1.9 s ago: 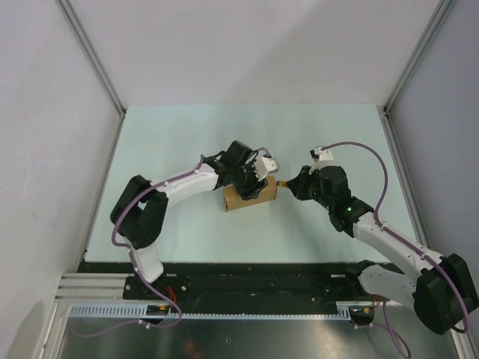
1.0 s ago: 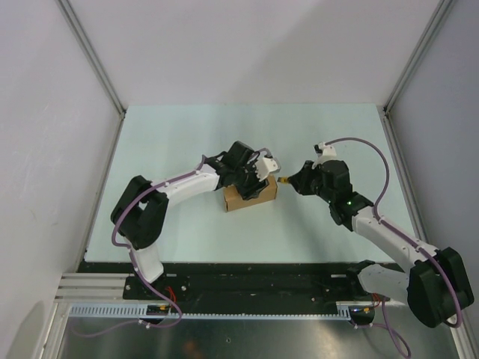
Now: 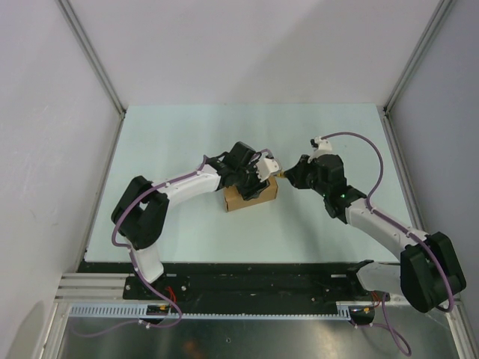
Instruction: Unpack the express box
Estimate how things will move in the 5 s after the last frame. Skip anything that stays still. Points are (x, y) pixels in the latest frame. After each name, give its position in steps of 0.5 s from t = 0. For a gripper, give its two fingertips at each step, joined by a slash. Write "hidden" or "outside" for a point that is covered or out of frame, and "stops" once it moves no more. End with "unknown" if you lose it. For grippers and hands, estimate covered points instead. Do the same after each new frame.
yellow utility knife: (294, 177) (295, 176) (296, 176) (295, 176) (293, 178) (295, 181) (297, 185) (306, 186) (316, 190) (319, 193) (316, 197)
robot's left gripper: (253, 186)/(258, 196) (253, 186)/(258, 197) (253, 186)/(258, 196) (253, 186)/(257, 196) (253, 185)/(257, 196) (253, 185)/(258, 195) (253, 185)/(258, 195) (254, 182)/(260, 193) (255, 173)/(265, 194) (249, 150)/(263, 172) (210, 108)/(237, 122)
robot's right gripper: (286, 173)/(287, 173) (286, 173)/(287, 173) (287, 171)/(288, 171) (287, 172)/(288, 172) (286, 173)/(287, 173) (288, 177)/(289, 177) (290, 181)/(291, 181) (301, 182)/(302, 182) (308, 185)/(309, 185) (309, 184)/(320, 188) (315, 187)/(334, 197)

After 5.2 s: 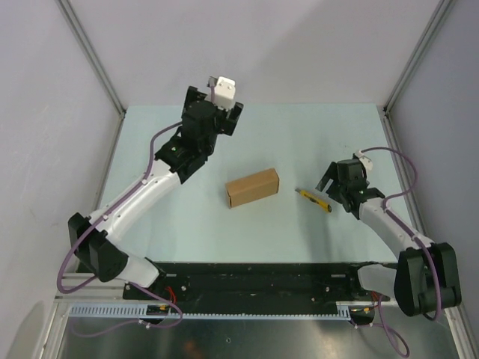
brown cardboard box: (252, 188) (252, 188) (252, 188) (252, 188) (250, 191) (246, 191) (242, 190) (233, 190) (227, 191) (236, 194) (242, 196)
robot's left gripper: (198, 101)/(227, 110) (228, 142)/(245, 153) (244, 204)/(254, 212) (232, 203)/(244, 208) (228, 183)/(240, 184) (216, 167)/(231, 167) (227, 171)/(240, 173) (210, 167)/(225, 166) (206, 176)/(221, 173) (221, 189)/(228, 186) (229, 193)/(238, 189)
robot's right gripper: (321, 185)/(341, 196) (308, 167)/(326, 175) (271, 148)/(278, 150) (269, 170)/(275, 171) (261, 189)/(266, 189) (263, 192)/(269, 192) (248, 188)/(261, 186) (241, 192)/(257, 188) (241, 191)/(258, 188) (245, 187)/(261, 185) (249, 187)/(265, 186)

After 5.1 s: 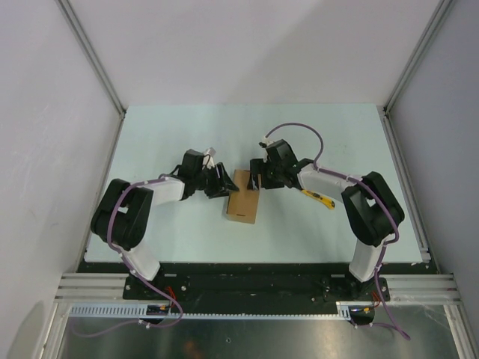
robot's left gripper: (229, 193)/(238, 189) (226, 190)/(234, 187) (228, 189)/(234, 187) (226, 188)/(233, 185) (221, 188)/(227, 185) (218, 188)/(224, 185) (213, 190)/(219, 188) (211, 195)/(217, 193) (214, 195)/(222, 193) (225, 195)/(225, 195) (223, 187)/(223, 187)
robot's right gripper: (249, 187)/(265, 186) (249, 189)/(265, 187) (244, 188)/(264, 185) (240, 192)/(259, 187) (239, 192)/(257, 187) (240, 191)/(257, 186) (240, 191)/(257, 186) (240, 191)/(257, 186) (241, 190)/(259, 185) (243, 191)/(263, 185) (246, 183)/(268, 178)

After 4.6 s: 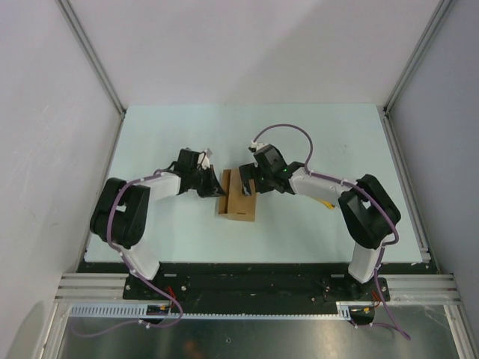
brown cardboard box: (239, 194) (238, 190) (236, 184) (237, 183) (242, 178) (242, 177) (241, 180) (241, 189) stops
yellow tube: hidden hidden hidden hidden (242, 182) (242, 180) (243, 186) (245, 198) (246, 200) (249, 200) (250, 200)
robot's left gripper: (225, 194)/(225, 194) (222, 186)/(222, 186) (225, 179)/(225, 179) (223, 178)/(223, 178) (223, 170)/(223, 170) (227, 166)/(227, 166) (226, 171)/(226, 171) (218, 181)/(218, 181) (215, 183)/(215, 183) (212, 184)/(212, 184) (210, 186)/(210, 186)
robot's right gripper: (244, 191)/(265, 186) (245, 179)/(267, 174) (240, 182)/(255, 178) (249, 182)/(260, 180) (263, 178)/(273, 178) (260, 167)/(275, 166) (242, 177)/(258, 174) (242, 189)/(257, 187) (239, 198)/(254, 194) (244, 200)/(257, 197) (247, 199)/(253, 197)

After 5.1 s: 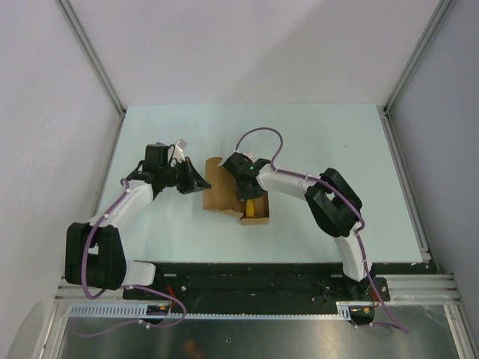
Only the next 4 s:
brown cardboard box: (238, 191) (238, 172) (237, 159) (227, 157) (221, 162) (221, 167) (224, 167) stops
yellow tube: (250, 200) (257, 164) (262, 151) (262, 151) (301, 160) (318, 171) stops
robot's left gripper: (210, 186)/(210, 186) (207, 182)/(207, 182) (207, 165)/(207, 165) (203, 157)/(203, 157) (196, 163)/(196, 163) (195, 167)/(197, 165) (186, 166)/(202, 156) (160, 149)/(182, 141) (130, 160)/(154, 147)
robot's right gripper: (247, 198)/(253, 197) (254, 160)/(259, 160) (264, 146)/(268, 147) (252, 145)/(255, 146) (302, 154)/(305, 155) (316, 167)/(324, 170) (312, 158)/(333, 166) (317, 139)/(340, 150) (368, 151)/(393, 171)

